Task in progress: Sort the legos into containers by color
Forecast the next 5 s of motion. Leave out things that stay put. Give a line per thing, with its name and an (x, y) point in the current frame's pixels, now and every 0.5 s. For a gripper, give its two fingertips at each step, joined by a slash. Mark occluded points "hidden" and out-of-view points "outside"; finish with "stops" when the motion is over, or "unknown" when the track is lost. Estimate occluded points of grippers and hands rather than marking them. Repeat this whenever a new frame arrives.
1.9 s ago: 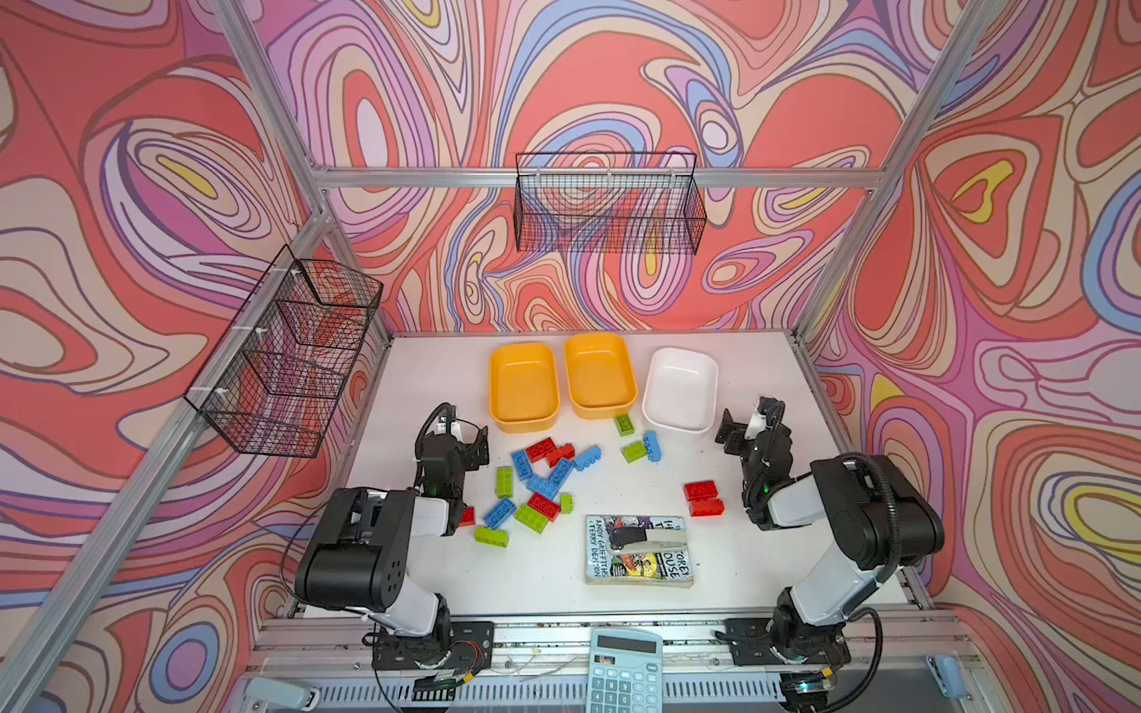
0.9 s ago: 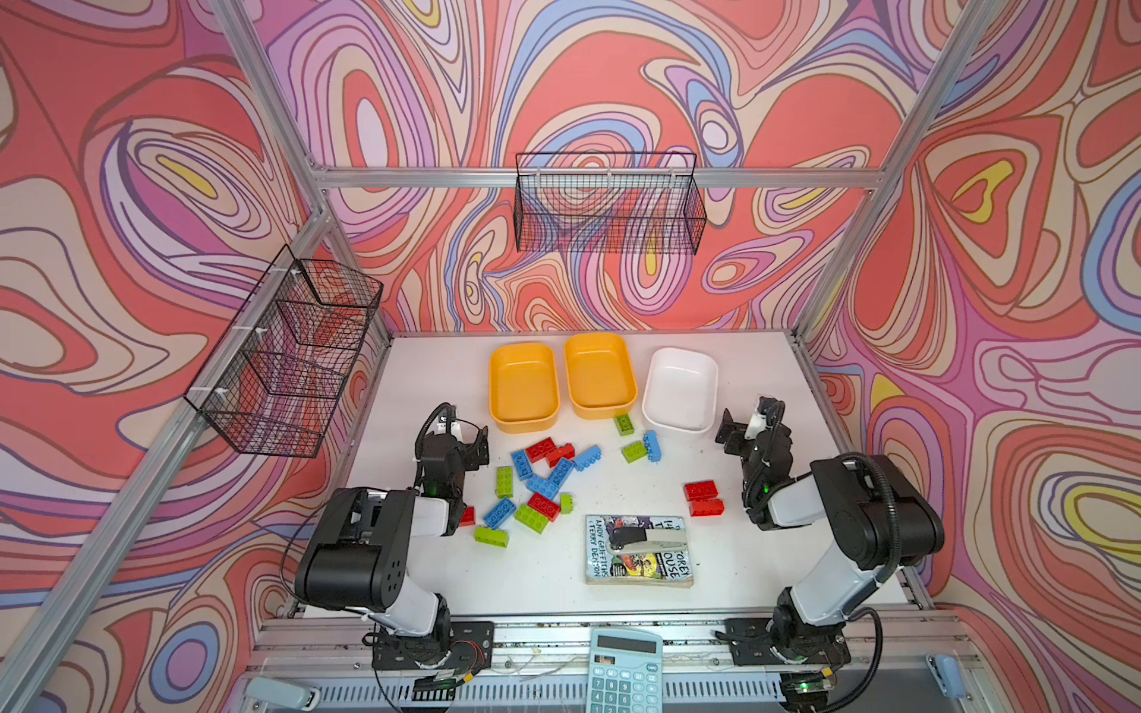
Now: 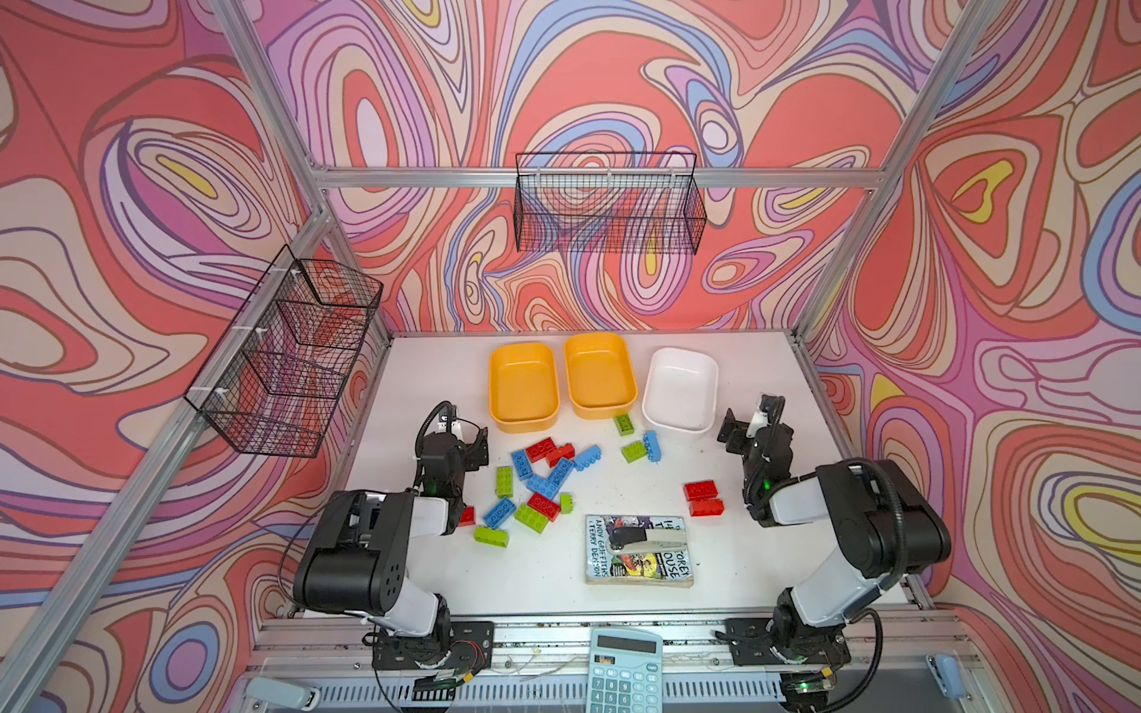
red lego brick: (701, 488) (701, 488) (701, 488) (701, 488) (701, 488) hidden hidden hidden hidden (674, 371) (674, 371)
robot's left gripper: (438, 433)/(479, 431) (482, 372)/(528, 376) (560, 416)/(602, 434) (568, 425)/(609, 445) (563, 432)/(603, 452) (561, 431)/(602, 451) (564, 415)/(605, 436) (578, 404)/(619, 425) (581, 397)/(622, 420) (583, 403)/(624, 424) (590, 444)/(629, 471)
robot's right gripper: (729, 411)/(769, 418) (720, 398)/(762, 407) (693, 454)/(735, 460) (683, 481)/(721, 485) (681, 489)/(715, 492) (681, 491)/(708, 493) (666, 409)/(693, 414) (653, 395)/(678, 399) (663, 365)/(691, 373) (679, 397)/(712, 406) (692, 483)/(731, 490)

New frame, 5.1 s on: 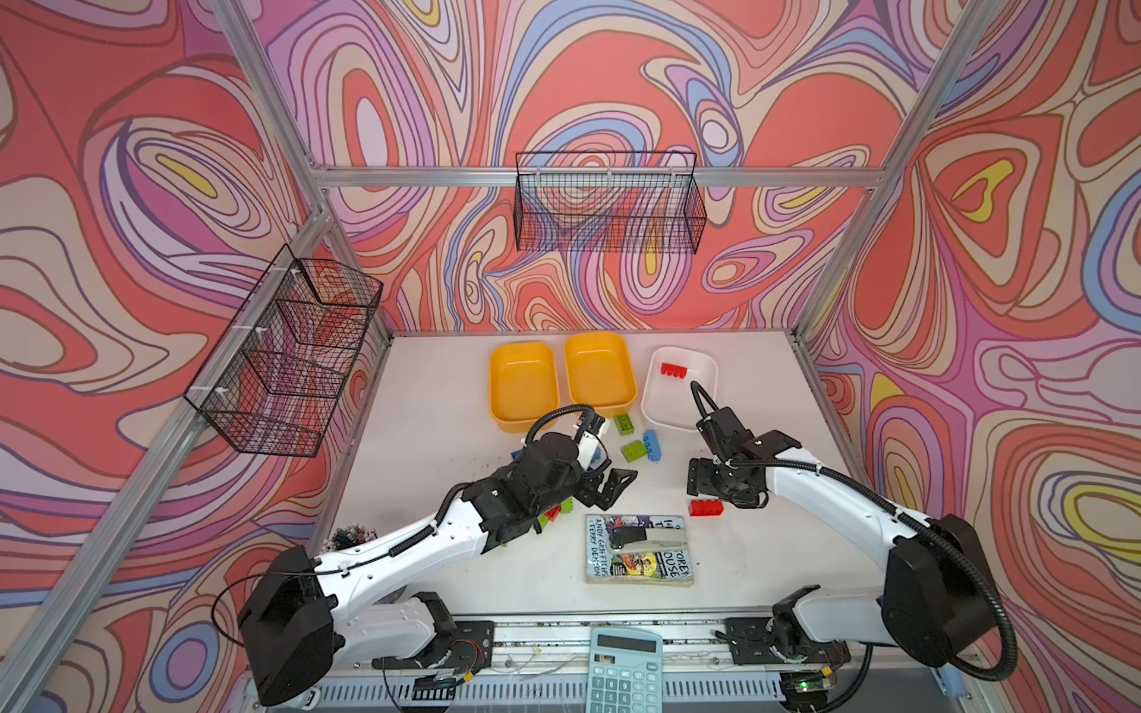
red lego brick: (706, 508) (703, 508) (702, 507) (700, 505) (697, 494) hidden hidden hidden hidden (669, 387) (669, 387)
robot's left gripper: (588, 445)/(627, 472) (585, 450)/(626, 476) (585, 451)/(626, 477) (584, 453)/(625, 479) (587, 449)/(628, 476) (597, 440)/(637, 468) (584, 414)/(625, 438) (571, 420)/(614, 439) (519, 456)/(565, 465) (488, 472)/(536, 475) (482, 473)/(530, 477)
robot's right gripper: (692, 487)/(731, 495) (683, 499)/(720, 505) (685, 508)/(719, 513) (687, 507)/(715, 511) (683, 491)/(711, 496) (659, 413)/(686, 416) (663, 385)/(688, 388) (654, 382)/(687, 386) (589, 406)/(623, 403) (544, 456)/(577, 445) (541, 458)/(572, 445)

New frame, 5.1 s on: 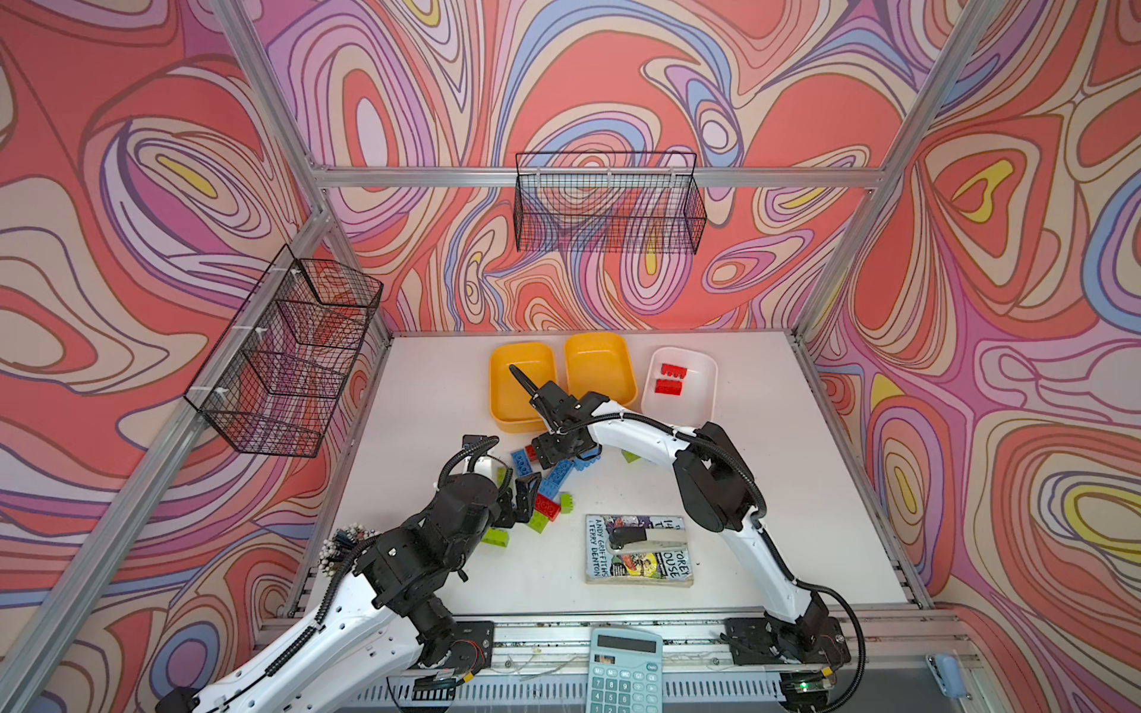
robot's left gripper: (482, 474)/(531, 477) (486, 473)/(534, 477) (516, 456)/(563, 464) (520, 437)/(565, 437) (515, 439)/(559, 433) (500, 450)/(544, 441) (464, 475)/(511, 463) (452, 474)/(500, 463) stops
robot's right gripper: (541, 460)/(571, 447) (550, 458)/(572, 448) (623, 389)/(649, 388) (659, 395)/(684, 398) (659, 384)/(693, 389) (613, 381)/(646, 383) (540, 423)/(574, 418) (521, 443)/(555, 437) (524, 450)/(555, 443) (529, 452)/(557, 446) (547, 441)/(578, 435)

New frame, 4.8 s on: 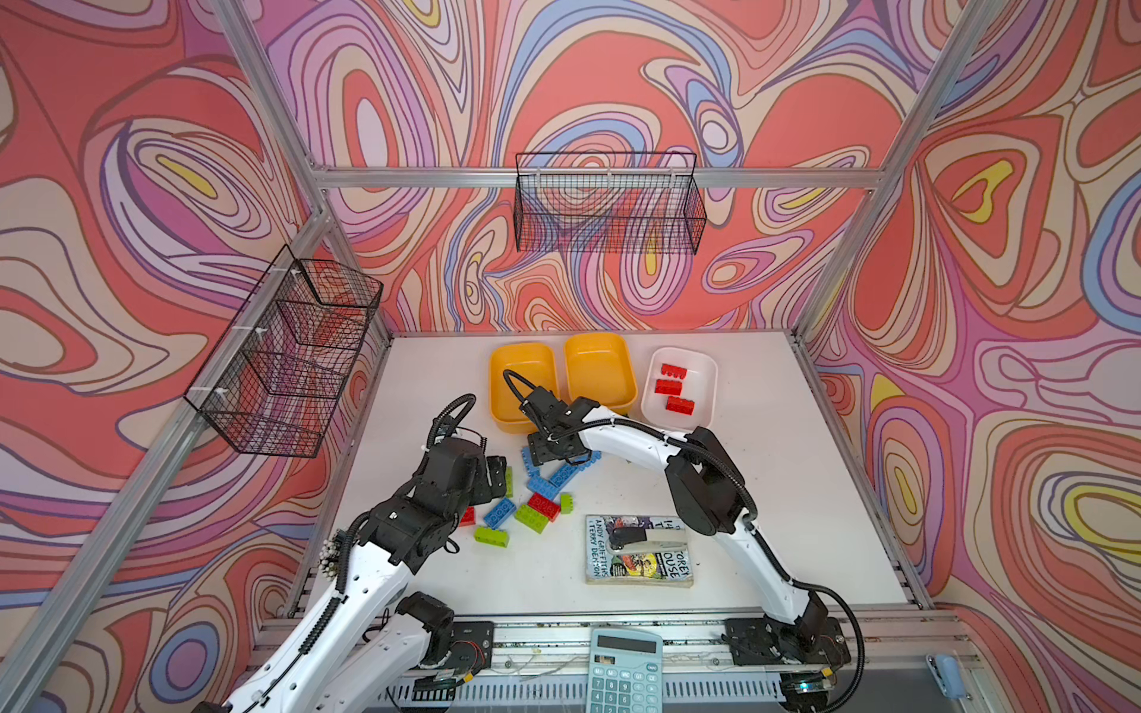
red lego brick: hidden (558, 447) (558, 447) hidden hidden hidden (681, 390) hidden hidden hidden hidden
robot's left gripper: (446, 473)/(495, 464) (448, 473)/(497, 464) (447, 476)/(495, 466) (446, 478)/(494, 465) (457, 475)/(504, 464) (484, 460)/(528, 449) (497, 453)/(539, 439) (497, 444)/(540, 429) (478, 466)/(521, 448) (470, 483)/(514, 463) (462, 483)/(506, 461)
robot's right gripper: (538, 453)/(568, 446) (547, 440)/(580, 433) (540, 442)/(571, 432) (546, 446)/(569, 438) (558, 424)/(581, 418) (663, 375)/(688, 379) (672, 381)/(696, 385) (658, 371)/(693, 378) (615, 411)/(653, 412) (607, 417)/(645, 416) (618, 425)/(657, 425)

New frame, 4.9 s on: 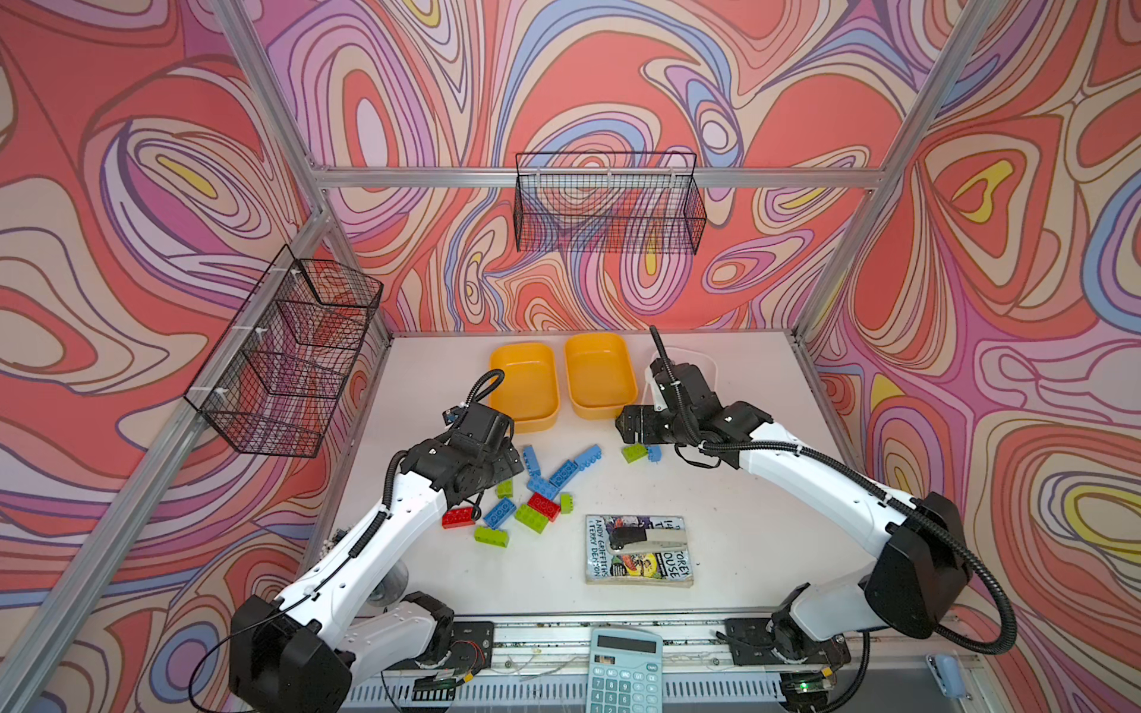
red lego brick: (458, 517) (458, 517) hidden (458, 517) (458, 517) (459, 518) (460, 517) (464, 498) (495, 455) (578, 418) (645, 393)
robot's left gripper: (466, 481)/(509, 460) (445, 504)/(486, 476) (443, 534)/(479, 500) (446, 541)/(471, 503) (448, 538)/(466, 505) (453, 534)/(463, 516) (452, 523)/(457, 517) (453, 501)/(458, 496) (488, 450)/(493, 446) (576, 395)/(582, 393) (643, 392)/(648, 389)
robot's right gripper: (617, 423)/(655, 423) (618, 432)/(657, 431) (618, 436)/(657, 435) (618, 439)/(657, 437) (607, 431)/(646, 428) (609, 425)/(647, 422) (610, 420)/(648, 418) (615, 412)/(654, 413) (637, 398)/(677, 405) (672, 397)/(714, 409) (711, 400)/(757, 418)

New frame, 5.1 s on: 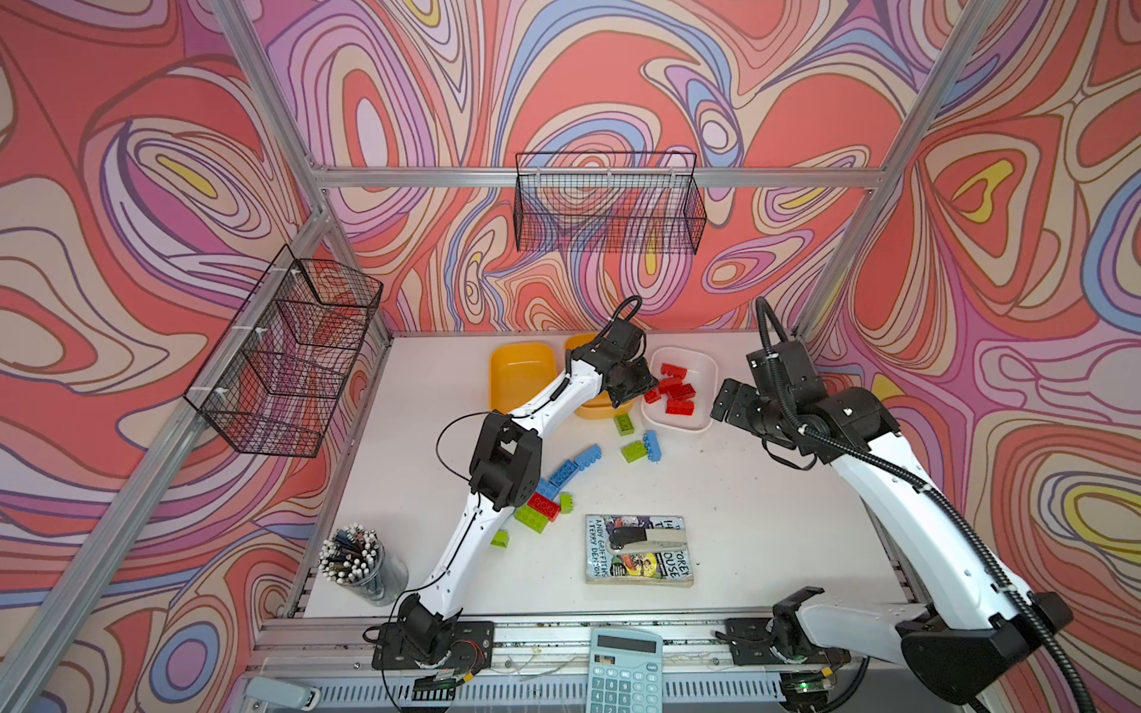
robot's left gripper: (647, 390)/(652, 387) (655, 394)/(668, 386) (645, 393)/(664, 383) (541, 460)/(565, 455) (509, 503)/(533, 503) (522, 504)/(546, 510) (529, 506)/(553, 515) (532, 499)/(558, 510) (537, 495)/(562, 506) (541, 495)/(565, 506) (539, 505)/(561, 514)
robot's right gripper: (717, 401)/(764, 420) (732, 402)/(781, 422) (721, 401)/(770, 418) (671, 412)/(714, 423) (631, 430)/(673, 434) (639, 435)/(681, 444) (655, 438)/(698, 450) (659, 440)/(703, 452) (658, 441)/(702, 451) (659, 441)/(703, 453) (666, 444)/(709, 461)

